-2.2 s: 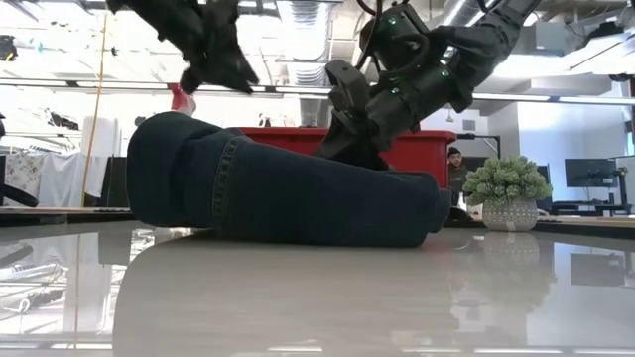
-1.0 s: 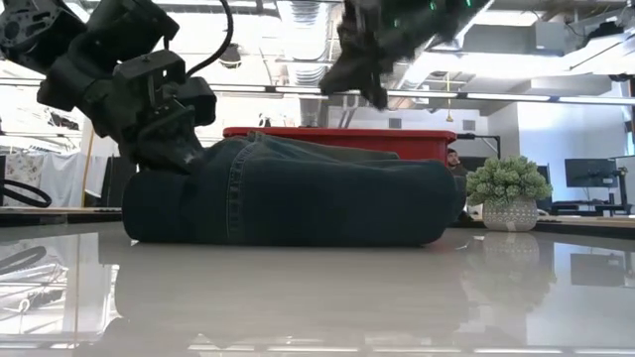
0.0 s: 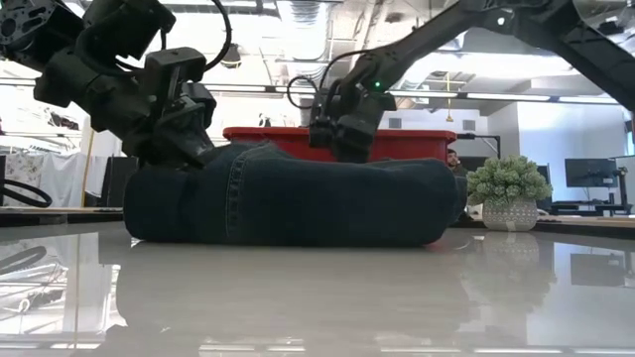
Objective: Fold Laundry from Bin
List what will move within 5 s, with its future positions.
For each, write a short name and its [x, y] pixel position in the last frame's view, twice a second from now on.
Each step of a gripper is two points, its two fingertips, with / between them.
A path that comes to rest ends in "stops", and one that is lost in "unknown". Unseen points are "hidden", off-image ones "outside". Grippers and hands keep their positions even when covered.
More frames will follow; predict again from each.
dark blue jeans: [296, 197] [296, 196] [296, 197] [296, 198] [296, 199] [304, 176] [308, 157] [308, 150] stops
robot's left gripper: [226, 193]/[230, 182] [223, 196]/[228, 185] [221, 197]/[224, 187] [220, 198]/[223, 188] [222, 198]/[225, 188] [225, 189]/[229, 177] [239, 28]/[235, 7] outside [186, 104]/[188, 101] [195, 152]/[200, 149] [218, 174]/[234, 178]
robot's right gripper: [336, 189]/[333, 207] [335, 138]/[335, 154] [297, 130]/[300, 142] [303, 181]/[310, 193] [317, 208]/[322, 216] [309, 168]/[310, 171] [294, 40]/[294, 43] [311, 64]/[311, 69] [299, 52]/[299, 56] stops

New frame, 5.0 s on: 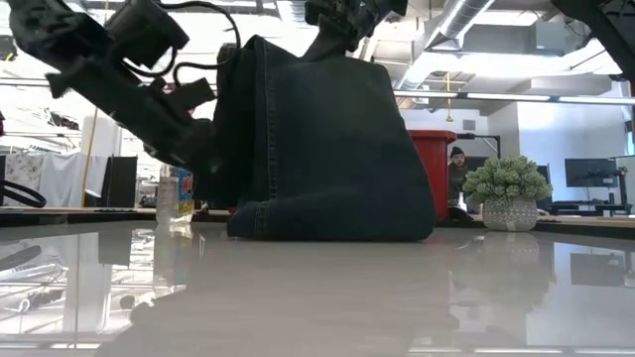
dark blue jeans: [312, 148] [314, 148] [330, 132] [357, 131] [357, 156] [351, 172] [341, 181] [331, 191] [329, 194] stops
robot's left gripper: [218, 174]/[234, 178] [238, 177]/[240, 178] [273, 125]/[273, 125] [317, 75]/[317, 75] [313, 93]/[313, 93] [285, 153]/[285, 153] [253, 175]/[253, 175] [204, 183]/[204, 183] [145, 193]/[145, 193] [99, 196]/[99, 196] [98, 199]/[98, 199]
robot's right gripper: [301, 55]/[301, 59] [303, 55]/[303, 59] [316, 30]/[316, 35] [329, 42]/[329, 46] [322, 83]/[323, 87] [329, 131]/[332, 142] [338, 145]/[344, 162] [338, 127]/[348, 153] [356, 168]/[366, 189] [369, 147]/[381, 180] [361, 142]/[372, 187]

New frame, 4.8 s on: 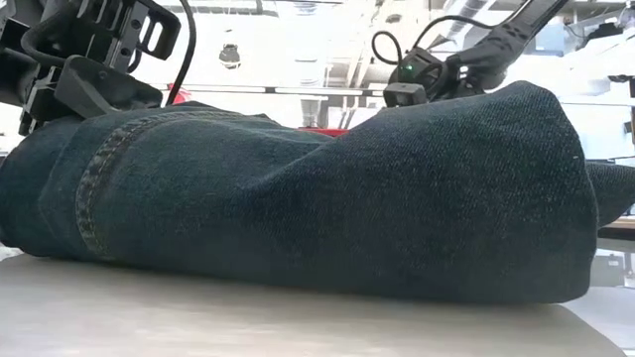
dark blue jeans: [329, 196] [329, 196] [329, 196] [329, 196] [329, 195] [343, 147] [325, 180] [317, 192] [317, 192] [319, 180] [317, 181]
robot's left gripper: [96, 198]/[96, 198] [99, 199]/[99, 199] [104, 201]/[106, 196] [114, 208]/[119, 193] [100, 151]/[105, 136] [133, 1]/outside [116, 101]/[117, 91] [272, 6]/outside [321, 133]/[321, 130] [312, 206]/[312, 204] [299, 211]/[300, 209]
robot's right gripper: [370, 157]/[385, 193] [346, 148]/[358, 201] [344, 143]/[353, 199] [340, 140]/[352, 194] [337, 145]/[351, 200] [376, 226]/[378, 230] [382, 229]/[386, 235] [356, 185]/[379, 233] [360, 161]/[382, 208] [382, 184]/[406, 222] [324, 172]/[338, 222]

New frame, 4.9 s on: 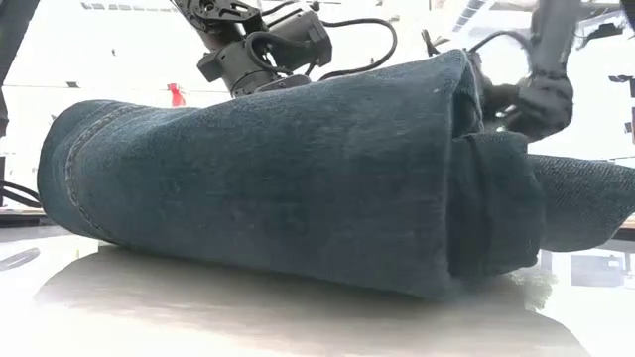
dark blue jeans: [319, 180] [310, 185] [321, 185] [321, 186] [321, 186] [319, 180] [316, 167] [294, 191] [294, 198] [299, 201] [304, 202]
robot's left gripper: [307, 208]/[308, 206] [280, 172]/[280, 169] [277, 162]/[277, 160] [298, 144]/[302, 126] [300, 189]/[307, 165] [282, 221]/[283, 209] [272, 210]/[272, 209] [284, 163]/[284, 163] [281, 155]/[281, 155] [279, 155]/[279, 155] [275, 154]/[275, 154]
robot's right gripper: [337, 181]/[355, 227] [332, 167]/[337, 217] [324, 188]/[334, 225] [349, 143]/[356, 181] [367, 155]/[376, 186] [387, 171]/[393, 199] [389, 178]/[392, 201] [355, 127]/[354, 162] [328, 129]/[326, 165] [320, 124]/[315, 158] [312, 110]/[305, 138]

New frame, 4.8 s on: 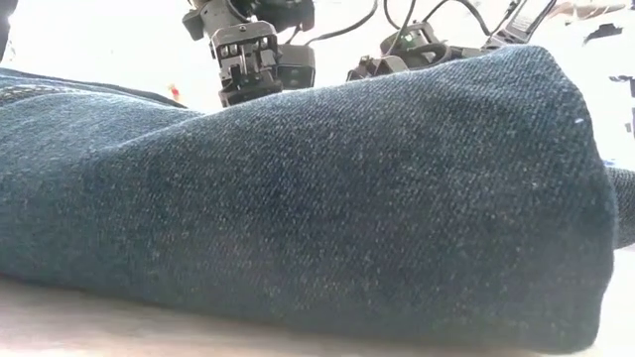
dark blue jeans: [303, 202] [306, 202] [310, 201] [289, 201] [254, 200] [269, 190] [292, 170] [293, 132] [297, 124] [301, 117] [327, 89]
robot's left gripper: [275, 155]/[275, 154] [274, 154]/[274, 153] [259, 158]/[259, 157] [264, 160]/[264, 160] [281, 133]/[281, 133] [279, 137]/[278, 134] [238, 45]/[239, 33] [200, 51]/[201, 33] [103, 9]/outside outside outside
robot's right gripper: [316, 117]/[309, 147] [293, 127]/[285, 156] [296, 119]/[281, 157] [283, 125]/[267, 166] [273, 133]/[268, 173] [280, 137]/[279, 148] [317, 58]/[316, 70] [324, 15]/[324, 25] [326, 48]/[327, 57] [332, 5]/[331, 15] outside

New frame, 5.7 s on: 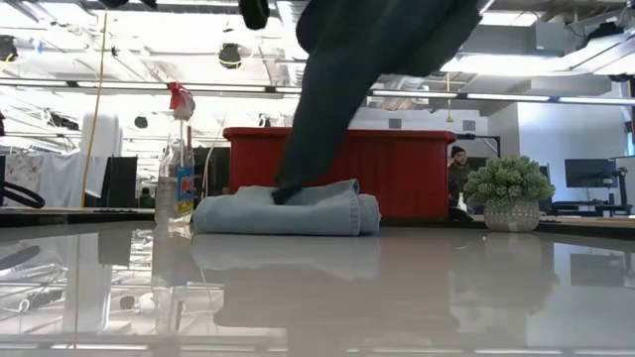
dark blue jeans: [372, 45] [334, 25] [319, 12] [316, 3] [313, 6] [314, 13] [311, 15] [305, 14] [290, 28] [264, 63] [183, 104]
robot's left gripper: outside [333, 14]/outside [324, 64]/[325, 50] [329, 30]/[333, 15] outside outside outside outside outside [283, 50]/[283, 22] [159, 61]/[136, 20]
robot's right gripper: outside outside outside outside outside outside outside outside outside/[307, 6] [274, 57]/[280, 99] [136, 67]/[150, 122]

